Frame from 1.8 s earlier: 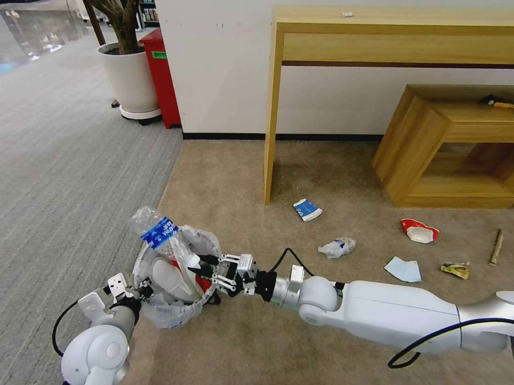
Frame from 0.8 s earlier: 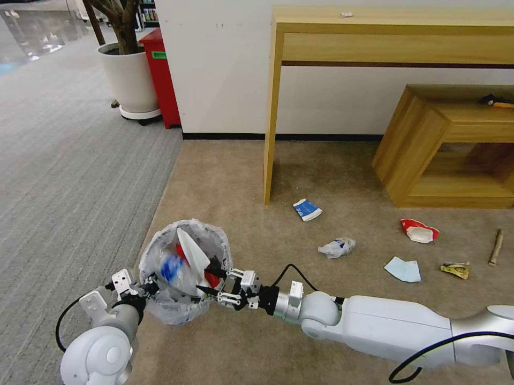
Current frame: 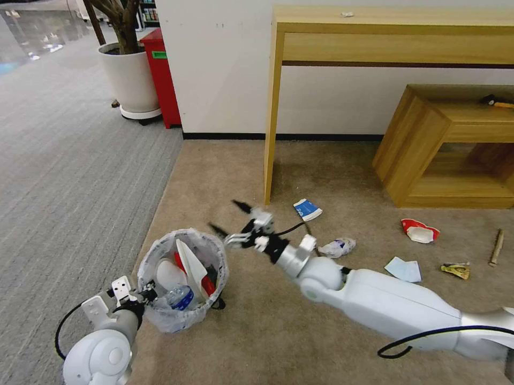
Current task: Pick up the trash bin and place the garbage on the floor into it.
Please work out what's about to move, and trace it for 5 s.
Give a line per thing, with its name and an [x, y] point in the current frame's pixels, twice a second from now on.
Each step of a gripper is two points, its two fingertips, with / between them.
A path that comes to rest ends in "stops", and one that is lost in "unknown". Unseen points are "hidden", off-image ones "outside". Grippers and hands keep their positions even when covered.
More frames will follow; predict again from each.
crumpled white plastic bag: [337, 248] [337, 248] [337, 248] [337, 248] [341, 258] [343, 265] [333, 267] [321, 267] [315, 269] [316, 275] [316, 276]
light blue face mask: [404, 270] [404, 270] [404, 270] [404, 270] [409, 282] hidden hidden hidden [384, 295] [387, 301] [388, 302]
robot's right gripper: [232, 203]/[209, 226] [318, 191]/[291, 203] [377, 201]/[345, 211] [400, 220]/[366, 229] [396, 220]/[363, 229] [392, 222]/[359, 232] [388, 222]/[355, 232] [389, 223]/[356, 232] [389, 225]/[356, 235] [379, 232]/[351, 250] [368, 259]/[350, 283]

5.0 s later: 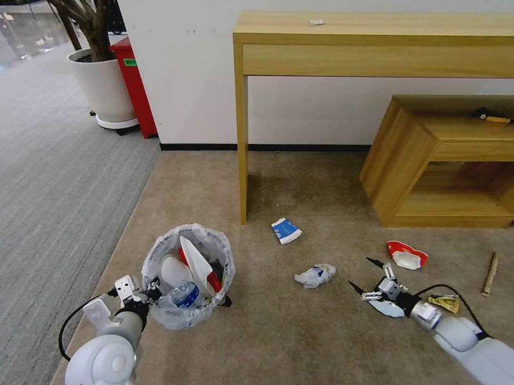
crumpled white plastic bag: [316, 276] [316, 276] [316, 276] [316, 276] [316, 276] [314, 275] [313, 275] [314, 275] [313, 262] [304, 226] [259, 203]
robot's right gripper: [368, 259]/[350, 283] [353, 259]/[335, 279] [346, 262]/[332, 285] [339, 267]/[330, 290] [328, 272]/[320, 297] [312, 269]/[302, 293] [311, 270]/[302, 289] [312, 278]/[309, 284] [310, 271]/[310, 271] [299, 229]/[299, 229] [253, 197]/[253, 197]

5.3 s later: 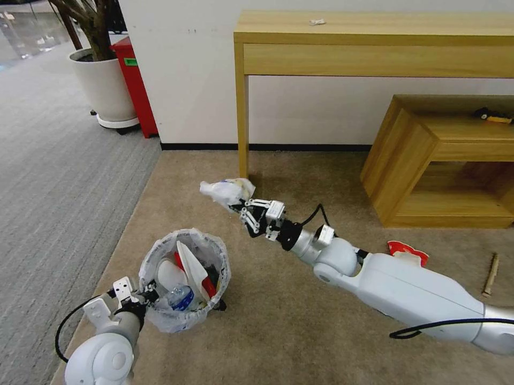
trash bin with white liner: [185, 281] [186, 279] [187, 276] [188, 274] [190, 271] [196, 273] stops
plastic bottle with blue label: [176, 300] [177, 298] [179, 296] [180, 294] [181, 292] [186, 294] stops
crumpled white plastic bag: [228, 192] [214, 211] [211, 225] [207, 239] [204, 253] [199, 249] [199, 247] [205, 244] [208, 243] [211, 251] [214, 280]
robot's left gripper: [155, 282]/[155, 282] [157, 281]/[157, 281] [154, 279]/[154, 279] [155, 277]/[155, 277] [161, 273]/[161, 273] [168, 272]/[168, 272] [166, 278]/[166, 278] [161, 277]/[161, 277] [164, 279]/[164, 279] stops
robot's right gripper: [223, 196]/[223, 197] [208, 215]/[208, 215] [199, 241]/[199, 241] [200, 255]/[200, 255] [197, 259]/[196, 260] [191, 259]/[191, 259] [199, 247]/[190, 258] [211, 238]/[190, 265] [213, 237]/[191, 268] [214, 242]/[195, 275] [215, 235]/[195, 268]

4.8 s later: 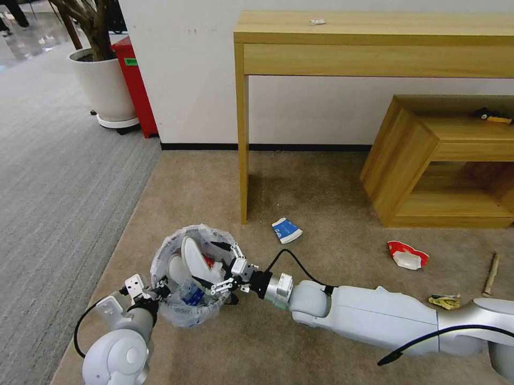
robot's left gripper: [167, 278]/[167, 278] [167, 280]/[167, 280] [157, 279]/[157, 279] [161, 280]/[161, 279] [164, 283]/[164, 283] [166, 283]/[166, 283] [171, 281]/[171, 281] [176, 278]/[176, 278] stops
robot's right gripper: [213, 243]/[195, 277] [231, 209]/[207, 235] [314, 181]/[284, 191] [381, 220]/[349, 227] [409, 263]/[376, 267] [418, 292]/[383, 291] [438, 316]/[400, 310] [440, 322]/[403, 315] [439, 318]/[404, 311] [425, 310]/[393, 305] [412, 305]/[385, 301]

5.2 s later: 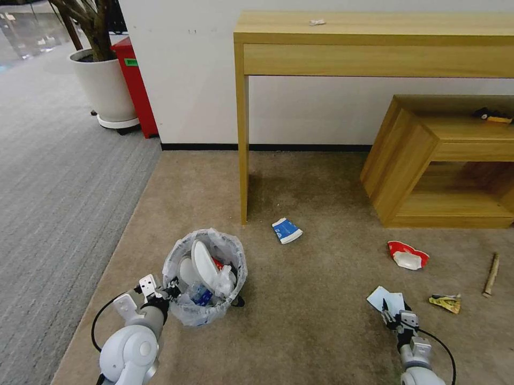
crumpled white plastic bag: [226, 281] [227, 281] [225, 282] [222, 281] [220, 281] [219, 279] [217, 276] [220, 272] [221, 273] [224, 277] [227, 281]
light blue face mask: [386, 302] [385, 302] [373, 279] [338, 249] [296, 221] [239, 213] [202, 239] [203, 260] [208, 276] [203, 289] [206, 293]
robot's right gripper: [405, 303]/[385, 301] [393, 303]/[389, 303] [381, 284]/[381, 284] [339, 249]/[339, 249] [300, 222]/[300, 222] [241, 211]/[241, 211] [207, 244]/[207, 244] [205, 263]/[205, 263] [215, 273]/[213, 275] [221, 261]/[205, 276] [242, 229]/[216, 244]

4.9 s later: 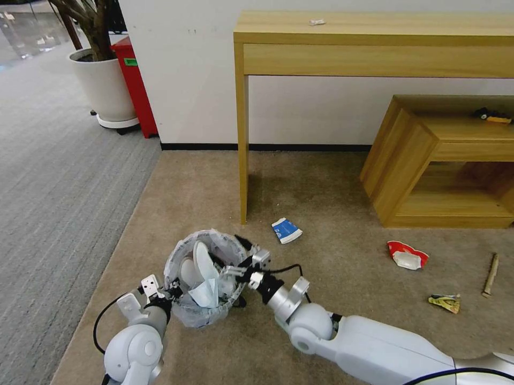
trash bin with white liner: [206, 278] [206, 278] [206, 277] [191, 269] [176, 261] [181, 262] [182, 263] [184, 263] [185, 264] [187, 264] [183, 265]
plastic bottle with blue label: [197, 298] [198, 297] [197, 296] [182, 290] [168, 284] [173, 285] [174, 286] [176, 287] [177, 287] [179, 287] [175, 289]
crumpled white plastic bag: [226, 282] [227, 281] [226, 279] [214, 272] [201, 265] [205, 267] [207, 268] [208, 268] [209, 269] [211, 269] [207, 270]
light blue face mask: [206, 294] [206, 293] [205, 291] [191, 285] [177, 279] [181, 280] stops
robot's left gripper: [179, 280]/[179, 280] [180, 281]/[180, 281] [178, 279]/[178, 279] [167, 269]/[167, 268] [147, 265]/[148, 265] [154, 265]/[154, 265] [152, 266]/[152, 266] [154, 267]/[154, 267] [156, 267]/[156, 267] [158, 268]/[158, 267] [154, 269]/[154, 269]
robot's right gripper: [236, 238]/[210, 255] [251, 221]/[224, 235] [251, 217]/[224, 230] [269, 213]/[242, 224] [333, 224]/[303, 229] [360, 246]/[328, 252] [357, 248]/[325, 255] [357, 250]/[325, 256] [356, 252]/[325, 259] [354, 255]/[323, 263] [352, 261]/[321, 271]

